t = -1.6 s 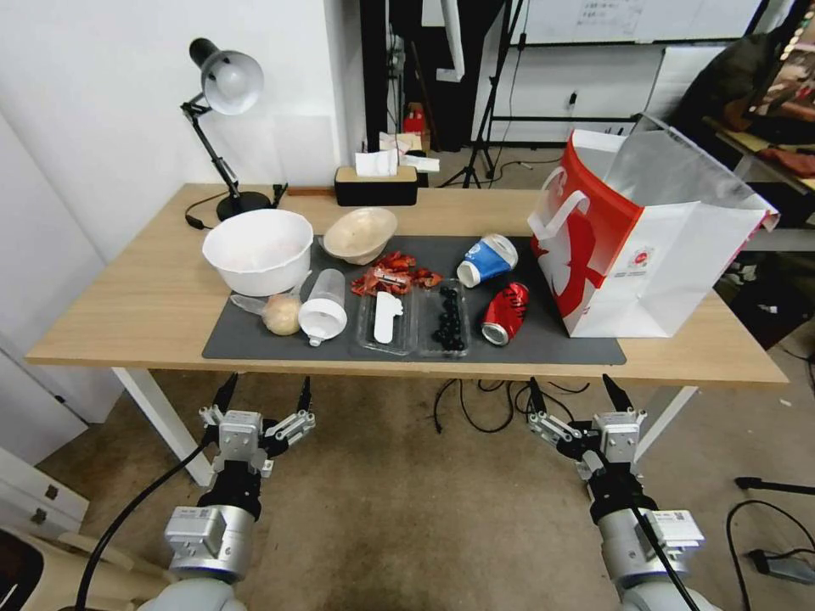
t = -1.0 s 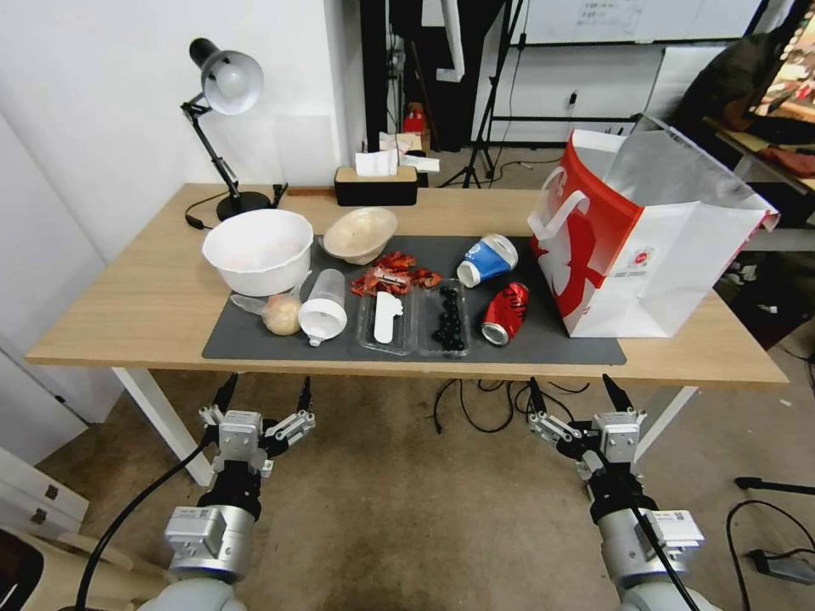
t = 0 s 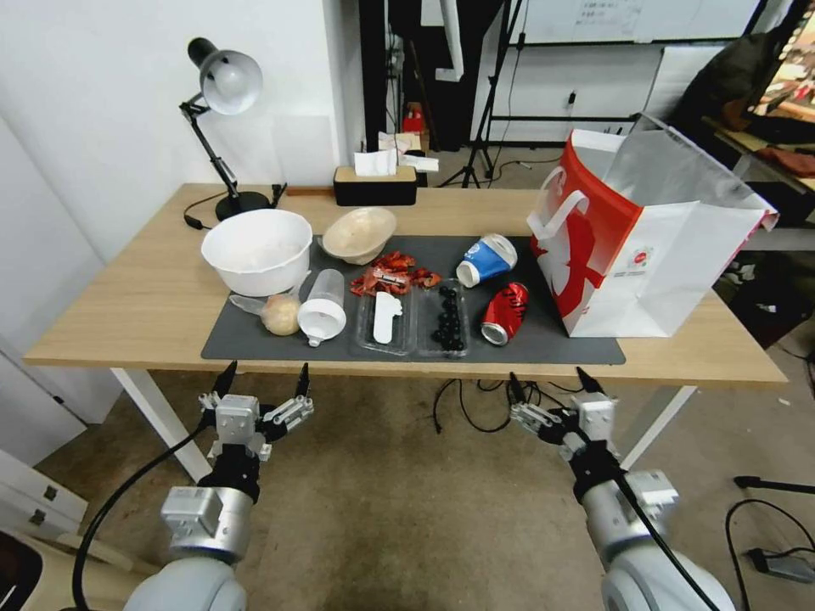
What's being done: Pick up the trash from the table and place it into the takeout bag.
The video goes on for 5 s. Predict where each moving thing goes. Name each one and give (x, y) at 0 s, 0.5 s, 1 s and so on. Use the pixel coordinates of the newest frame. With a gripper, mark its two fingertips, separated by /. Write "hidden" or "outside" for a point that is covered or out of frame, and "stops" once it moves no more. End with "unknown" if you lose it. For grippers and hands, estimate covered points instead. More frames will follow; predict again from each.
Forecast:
crushed red soda can: (504, 313) (504, 313) (504, 313) (504, 313) (504, 313) (505, 313) (506, 313) (506, 313) (509, 313) (513, 311) (497, 287)
robot's left gripper: (236, 368)/(305, 369) (241, 351)/(305, 348) (254, 360)/(311, 352) (269, 355)/(326, 350) (267, 359)/(324, 354) (260, 360)/(317, 356) (261, 361)/(318, 357) (261, 360)/(318, 356) (261, 358)/(318, 353) stops
robot's right gripper: (593, 370)/(525, 373) (552, 336)/(493, 342) (561, 335)/(502, 339) (569, 320)/(508, 323) (532, 293)/(479, 293) (541, 282)/(485, 284) (537, 298)/(483, 300) (540, 305)/(486, 306) (538, 311)/(489, 312) (521, 315)/(500, 315) (496, 303)/(492, 303)

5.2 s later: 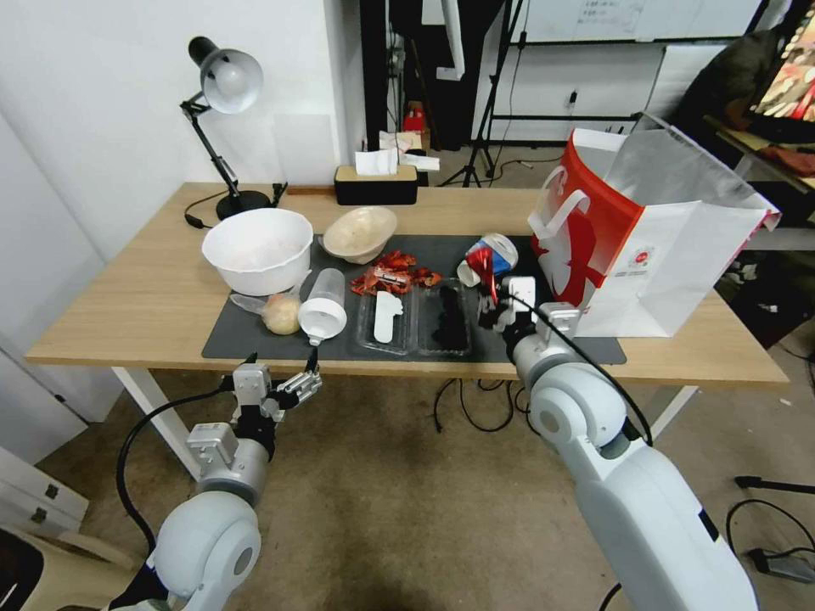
crushed red soda can: (488, 275) (583, 160) (641, 92) hidden hidden hidden hidden hidden hidden hidden hidden
robot's left gripper: (257, 353)/(315, 349) (253, 353)/(311, 348) (252, 354)/(309, 349) (250, 353)/(308, 347) (248, 352)/(307, 346) (242, 351)/(302, 345) (244, 354)/(303, 348) (241, 357)/(300, 351) (241, 357)/(301, 351) (237, 361)/(298, 355) (235, 363)/(296, 358)
robot's right gripper: (486, 284)/(482, 284) (551, 149)/(548, 149) (649, 124)/(645, 123) (648, 147)/(611, 138) (598, 132)/(538, 126) (551, 275)/(493, 282) (594, 369)/(529, 363) (601, 402)/(534, 391) (598, 400)/(532, 390) (509, 307)/(452, 317) (493, 282)/(438, 287)

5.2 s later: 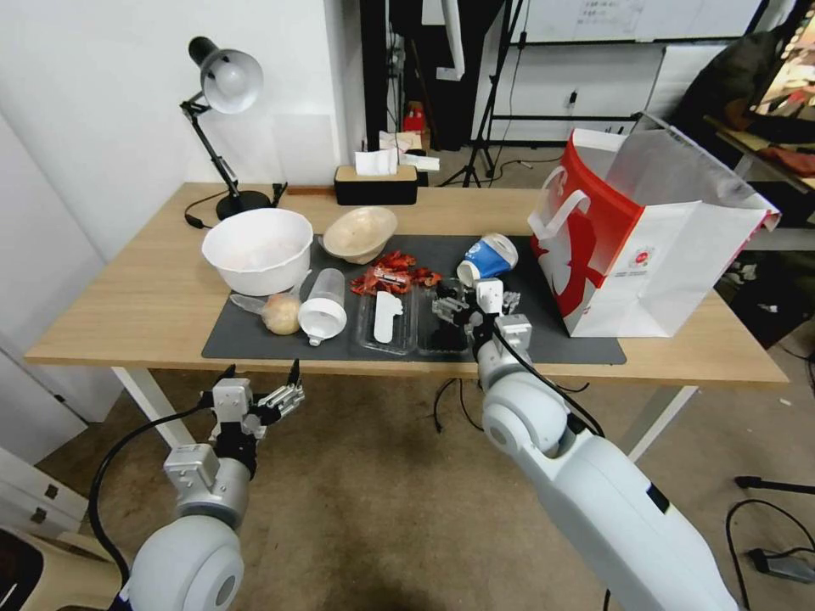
robot's right gripper: (494, 276)/(440, 280) (498, 259)/(446, 259) (492, 248)/(441, 246) (497, 249)/(448, 247) (492, 252)/(444, 250) (496, 257)/(448, 255) (496, 261)/(449, 259) (496, 264)/(450, 262) (505, 267)/(458, 265) (498, 269)/(468, 268) (490, 267)/(473, 266)

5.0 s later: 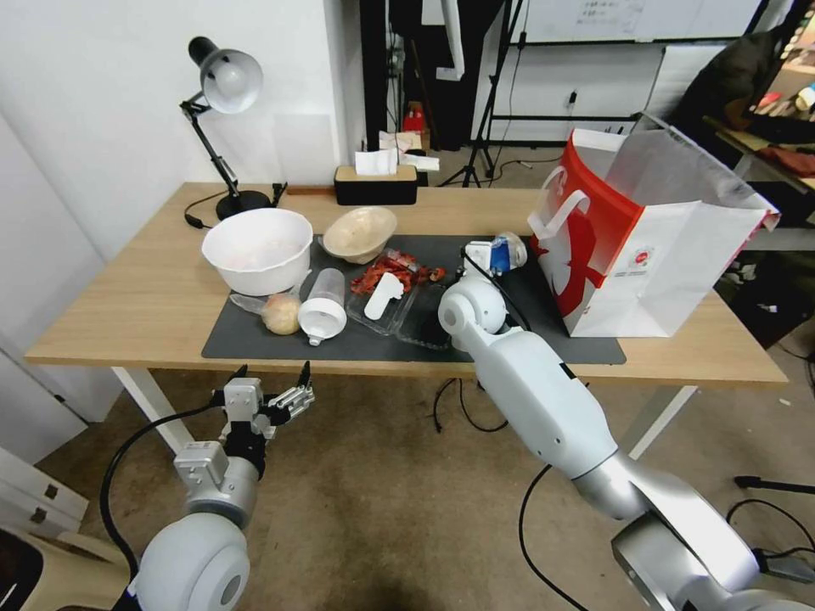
blue paper cup: (497, 256) (509, 234) (484, 198) (481, 140) (628, 86) (695, 117) hidden hidden hidden hidden hidden
robot's left gripper: (248, 366)/(308, 362) (246, 365)/(307, 361) (241, 363)/(302, 358) (236, 363)/(297, 358) (234, 363)/(296, 358) (236, 363)/(298, 358) (234, 361)/(296, 356) (231, 358)/(294, 352) (231, 357)/(294, 351) (228, 352)/(291, 346) (226, 294)/(282, 283)
robot's right gripper: (490, 267)/(473, 266) (504, 244)/(486, 243) (486, 216)/(467, 215) (466, 150)/(448, 150) (654, 97)/(631, 93) (670, 149)/(637, 143) (669, 148)/(602, 134) (585, 193)/(523, 191) (592, 358)/(528, 360) (596, 384)/(532, 386) (586, 387)/(524, 388)

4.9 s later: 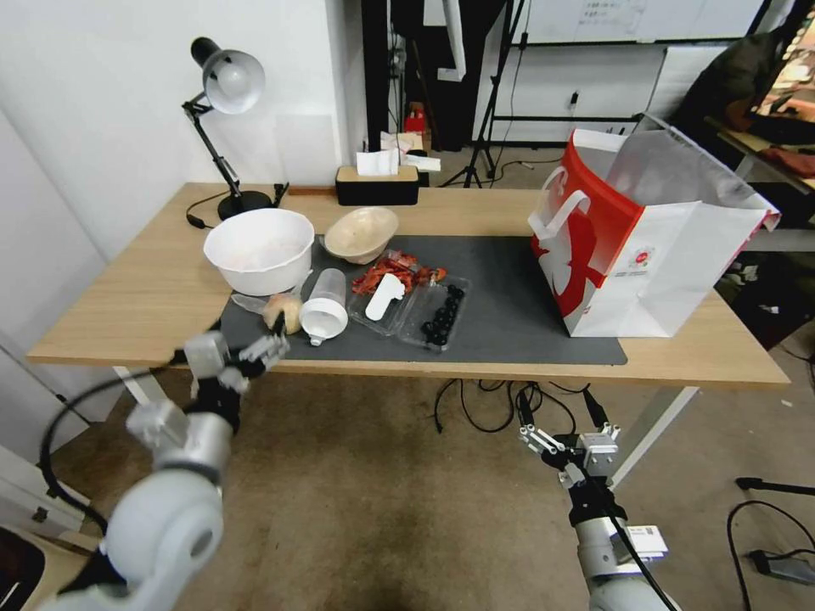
robot's left gripper: (221, 314)/(281, 304) (227, 267)/(271, 247) (246, 308)/(287, 284) (245, 306)/(289, 284) (253, 303)/(296, 282) (269, 304)/(312, 283) (279, 290)/(322, 272) (292, 287)/(335, 269) (254, 295)/(301, 278) (247, 304)/(295, 288) (254, 308)/(302, 293)
robot's right gripper: (586, 389)/(524, 390) (569, 379)/(509, 382) (569, 376)/(509, 379) (568, 376)/(508, 379) (566, 375)/(506, 378) (562, 373)/(503, 377) stops

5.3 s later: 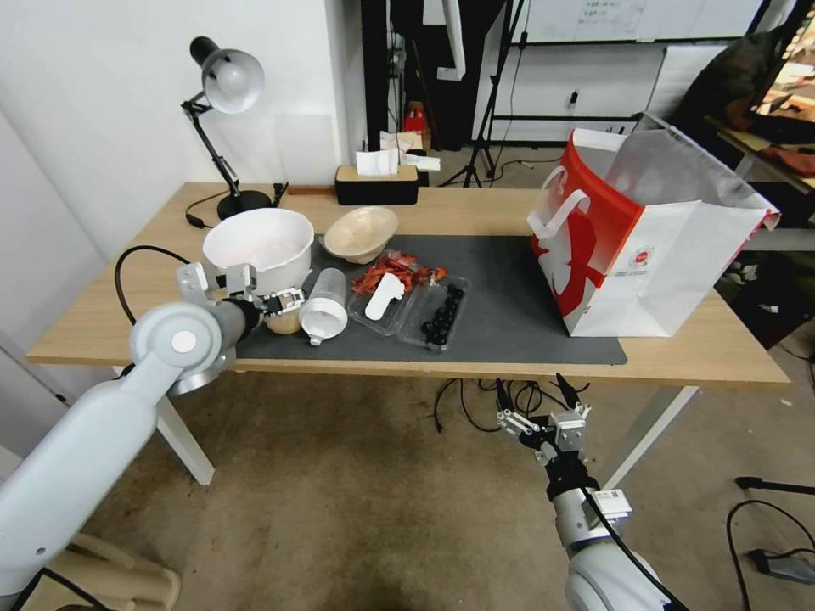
bun in plastic wrap: (280, 312) (280, 312) (283, 311) (286, 311) (287, 309) (312, 277) (374, 207) (437, 136) (539, 93) (646, 121) (662, 165)
robot's left gripper: (258, 307)/(305, 292) (261, 310)/(308, 295) (266, 314)/(312, 299) (268, 316)/(313, 302) (279, 312)/(308, 302) (287, 300)/(293, 298) (290, 272)/(294, 272) (368, 157)/(372, 158) (571, 74)/(575, 75) (674, 128)/(678, 130) (667, 159)/(672, 165)
robot's right gripper: (558, 373)/(500, 378) (558, 373)/(501, 378) (559, 375)/(501, 379) (560, 377)/(502, 381) (560, 377)/(502, 381) (560, 376)/(502, 380) (559, 373)/(501, 377) (561, 370)/(502, 373) (563, 373)/(503, 376) (568, 379)/(508, 381) (574, 383)/(513, 384)

